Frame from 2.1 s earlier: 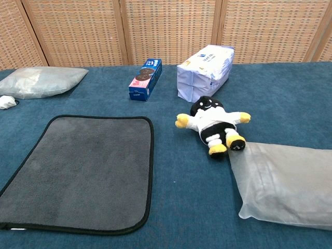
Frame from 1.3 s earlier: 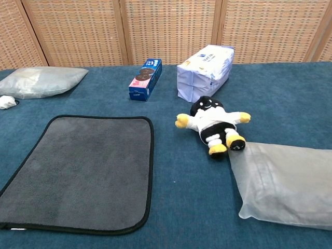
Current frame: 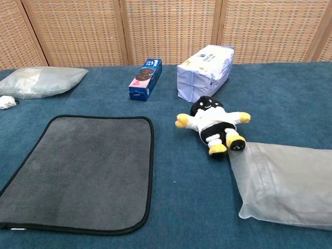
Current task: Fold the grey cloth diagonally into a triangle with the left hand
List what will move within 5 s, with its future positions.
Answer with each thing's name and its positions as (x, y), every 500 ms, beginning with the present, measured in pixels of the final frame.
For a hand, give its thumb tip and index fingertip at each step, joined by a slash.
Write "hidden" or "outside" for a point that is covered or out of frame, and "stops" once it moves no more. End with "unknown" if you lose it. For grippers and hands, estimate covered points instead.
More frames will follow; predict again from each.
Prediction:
grey cloth with green underside: (81, 175) (81, 175) (81, 175) (81, 175) (81, 175) (81, 175) (82, 175) (82, 175) (84, 174) (87, 172) (92, 169)
left robot hand: outside (0, 207)/(0, 178) (0, 216)/(8, 188) (0, 218)/(16, 189) (0, 218)/(22, 188) (0, 217)/(27, 189) (2, 214)/(23, 195) (3, 211)/(6, 203) (6, 203)/(4, 197) (17, 188)/(13, 183) (33, 169)/(30, 163)

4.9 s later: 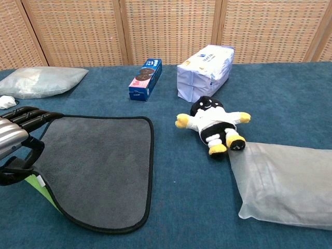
grey cloth with green underside: (91, 171) (96, 165) (103, 159) (108, 156) (110, 153) (112, 152) (113, 150) (114, 147) stops
left robot hand: (28, 173)/(25, 168) (55, 149)/(52, 145) (86, 134)/(82, 129) (107, 123)/(105, 118) (118, 119)/(116, 114) (126, 120)/(124, 115) (129, 120)/(127, 115) (128, 116)/(126, 112) (125, 119)/(123, 115) (124, 123)/(142, 91) (92, 132)/(120, 80)

